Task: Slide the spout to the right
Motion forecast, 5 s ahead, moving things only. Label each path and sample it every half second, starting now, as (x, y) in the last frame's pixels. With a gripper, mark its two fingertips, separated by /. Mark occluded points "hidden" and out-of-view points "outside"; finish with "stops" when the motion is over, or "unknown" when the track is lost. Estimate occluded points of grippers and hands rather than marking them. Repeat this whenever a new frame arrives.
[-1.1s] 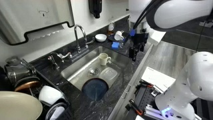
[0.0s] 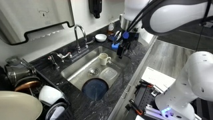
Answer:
gripper: (127, 49)/(120, 57) (107, 50)/(100, 57) (97, 47)/(89, 53) (88, 45)/(79, 50) (80, 43)/(75, 46) (77, 42)/(77, 42) (78, 39)/(77, 39) (79, 37)/(79, 37) (90, 33)/(90, 33) (90, 33)/(90, 33) (91, 42)/(91, 42)

